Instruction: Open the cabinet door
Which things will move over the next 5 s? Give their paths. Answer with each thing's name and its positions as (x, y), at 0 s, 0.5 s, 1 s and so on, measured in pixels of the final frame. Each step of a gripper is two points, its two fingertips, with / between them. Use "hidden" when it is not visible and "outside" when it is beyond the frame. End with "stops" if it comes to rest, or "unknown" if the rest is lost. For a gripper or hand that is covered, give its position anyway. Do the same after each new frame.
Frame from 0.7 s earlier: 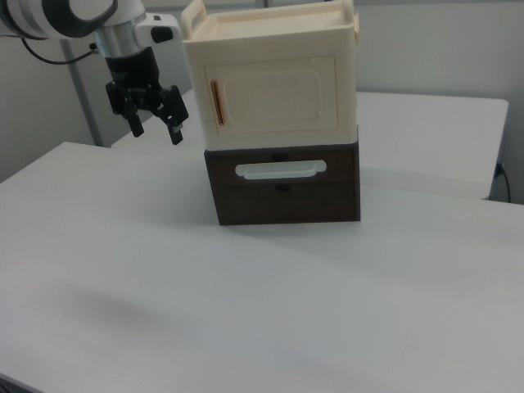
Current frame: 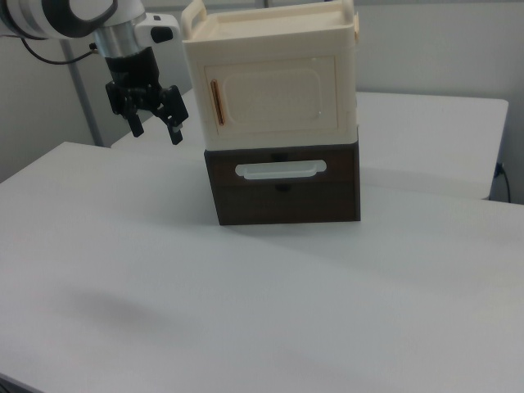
gripper: (178, 142)/(142, 136) (178, 142)/(142, 136) (180, 143)/(142, 139) (188, 134)/(151, 131) (201, 108)/(183, 106) (227, 93)/(210, 91) (231, 89)/(215, 88) (229, 89)/(213, 87) (220, 89)/(208, 88) (218, 88)/(211, 87) (215, 95)/(208, 94)

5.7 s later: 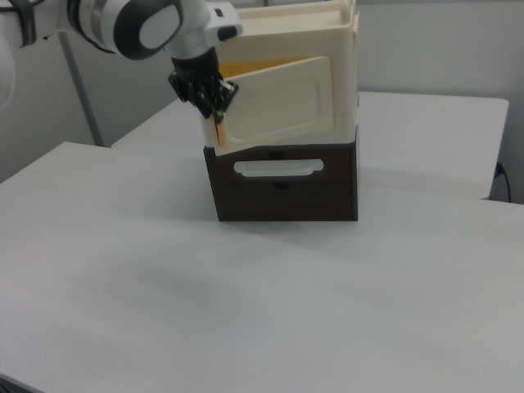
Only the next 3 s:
cream cabinet door with copper handle: (270, 106) (276, 111) (295, 115) (314, 120) (325, 122) stops
gripper: (220, 120)/(209, 117) (264, 144)/(226, 130) (312, 161)/(270, 145) (332, 153)/(286, 140) (250, 126)/(207, 113) (190, 128)/(151, 116) (195, 141)/(157, 133)

